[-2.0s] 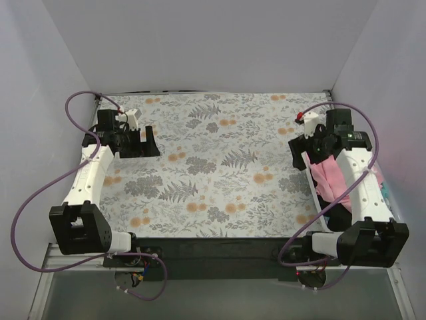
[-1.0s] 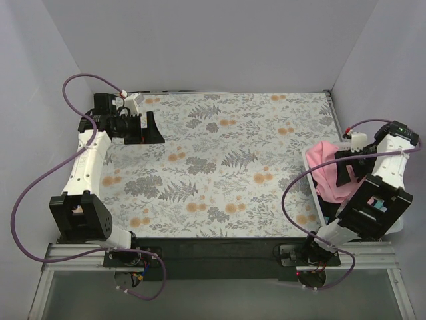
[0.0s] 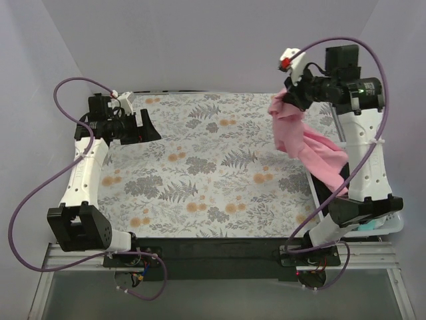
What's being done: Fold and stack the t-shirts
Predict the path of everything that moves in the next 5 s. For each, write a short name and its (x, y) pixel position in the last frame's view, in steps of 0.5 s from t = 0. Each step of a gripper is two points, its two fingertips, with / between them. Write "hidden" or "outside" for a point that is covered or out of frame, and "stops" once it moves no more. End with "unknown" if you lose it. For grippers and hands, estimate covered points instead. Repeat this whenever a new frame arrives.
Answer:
pink t-shirt: (307, 144) (213, 138) (185, 157) (182, 158) (184, 161) (190, 180) (190, 180) (190, 180) (194, 177) (206, 170) (201, 171)
robot's left gripper: (143, 139)/(160, 136) (133, 134)/(152, 130) (130, 150)/(151, 152) (130, 165)/(147, 166) (132, 184)/(133, 184) (125, 165)/(136, 169) (131, 145)/(143, 145) (129, 144)/(146, 144) (126, 141)/(141, 139) (126, 138)/(139, 137) (146, 143)/(159, 143)
robot's right gripper: (284, 98)/(284, 98) (237, 79)/(237, 79) (261, 156)/(274, 142) (253, 168)/(261, 161) (255, 183)/(255, 183) (260, 178)/(265, 170) (264, 157)/(269, 154) (257, 165)/(264, 161) (258, 152)/(258, 152) (268, 126)/(268, 126) (274, 159)/(274, 159)

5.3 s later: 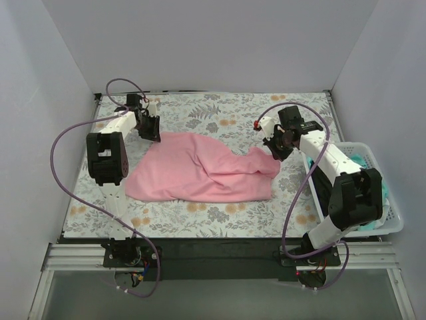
pink t-shirt: (197, 171) (200, 177) (202, 181) (202, 181) (202, 181) (202, 181) (202, 181) (202, 180) (203, 178) (207, 177) (205, 181)
robot's left gripper: (157, 140)/(161, 141) (141, 175)/(144, 176) (138, 152)/(146, 155) (162, 150)/(172, 151) (172, 154)/(181, 155) (180, 154)/(181, 154) (170, 131)/(179, 134) (169, 161)/(182, 163) (180, 149)/(181, 149) (155, 169)/(164, 184) (153, 180)/(156, 191)
robot's right gripper: (275, 157)/(275, 157) (283, 181)/(283, 181) (284, 193)/(284, 193) (283, 192)/(283, 192) (283, 192)/(283, 192) (282, 187)/(282, 187) (280, 166)/(280, 166) (282, 176)/(282, 176) (281, 166)/(281, 166) (285, 190)/(285, 190) (283, 195)/(283, 195)

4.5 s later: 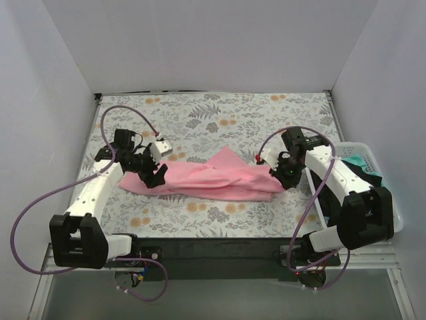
pink t-shirt: (207, 177) (205, 181) (205, 181) (206, 181) (206, 181) (203, 153) (195, 116) (202, 108) (191, 153) (195, 166) (198, 170)
robot's left gripper: (158, 168)/(165, 181) (153, 177)/(156, 188) (159, 203)/(159, 216) (160, 206)/(160, 215) (161, 208)/(161, 210) (123, 117)/(125, 118) (101, 92)/(102, 93) (69, 72)/(72, 73) (96, 92)/(98, 93) (131, 126)/(132, 126) (133, 127)/(134, 127)
robot's right gripper: (285, 187)/(285, 187) (283, 195)/(283, 195) (282, 193)/(282, 193) (281, 192)/(281, 192) (280, 189)/(280, 189) (276, 102)/(276, 102) (298, 67)/(298, 67) (347, 39)/(347, 39) (286, 65)/(286, 65) (256, 100)/(256, 100) (253, 106)/(253, 106)

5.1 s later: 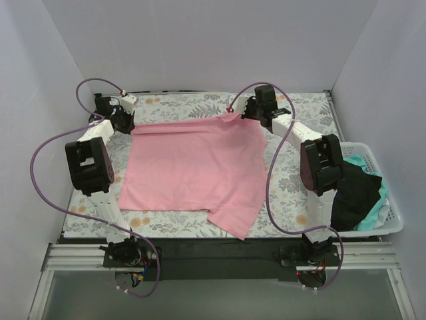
pink t-shirt: (198, 170) (198, 176) stops
robot's left gripper: (133, 126)/(134, 127) (132, 132)/(133, 133) (133, 139)/(133, 140) (134, 144)/(134, 145) (131, 147)/(133, 151) (135, 144)/(139, 151) (165, 149)/(170, 154) (158, 152)/(163, 155) (156, 152)/(162, 154) stops
robot's right gripper: (253, 107)/(253, 107) (258, 123)/(258, 123) (255, 150)/(255, 150) (255, 156)/(255, 156) (256, 163)/(257, 160) (248, 151)/(250, 145) (240, 163)/(241, 160) (226, 168)/(228, 163) (223, 168)/(226, 164) (225, 166)/(225, 166) (221, 164)/(221, 164)

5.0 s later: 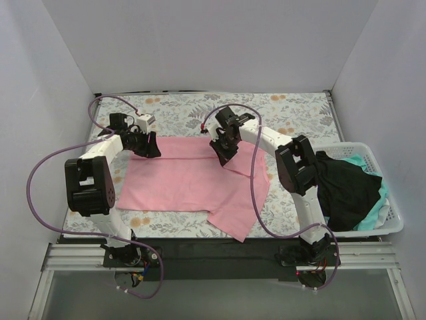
pink t-shirt: (198, 179) (198, 179) (199, 179) (203, 167) stops
robot's left gripper: (154, 152)/(161, 154) (152, 148)/(158, 149) (143, 144)/(150, 145) (144, 147)/(149, 147) (135, 138)/(148, 139) (136, 164)/(146, 171) (135, 162)/(145, 173) (134, 190)/(137, 201) (131, 186)/(133, 198) (132, 191)/(133, 195) (130, 178)/(130, 179)
robot's right gripper: (222, 165)/(222, 165) (215, 167)/(218, 164) (244, 150)/(247, 147) (253, 142)/(256, 140) (256, 144)/(265, 131) (262, 201)/(263, 193) (258, 202)/(259, 194) (259, 197)/(259, 197) (259, 197)/(259, 197) (259, 198)/(259, 198) (262, 193)/(262, 193)

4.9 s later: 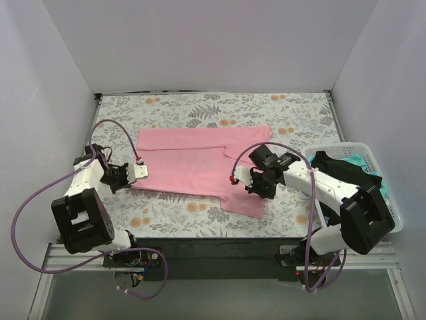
pink t-shirt: (205, 166) (202, 159) (200, 152) (201, 151) (201, 151) (201, 151) (201, 151) (201, 151) (201, 151) (201, 154) (201, 157)
robot's left gripper: (131, 185)/(131, 187) (130, 166)/(131, 167) (134, 157)/(134, 158) (135, 152)/(135, 153) (135, 154)/(136, 155) (135, 154)/(136, 155) (126, 146)/(136, 155) (123, 160)/(136, 160) (129, 165)/(135, 164) (132, 169)/(133, 168) (128, 176)/(132, 175)
robot's right gripper: (263, 196)/(263, 196) (261, 170)/(261, 170) (261, 160)/(261, 160) (260, 156)/(260, 156) (260, 155)/(260, 155) (258, 150)/(258, 150) (260, 152)/(262, 146) (264, 162)/(268, 158) (265, 174)/(269, 171) (269, 177)/(269, 177) (271, 181)/(272, 180)

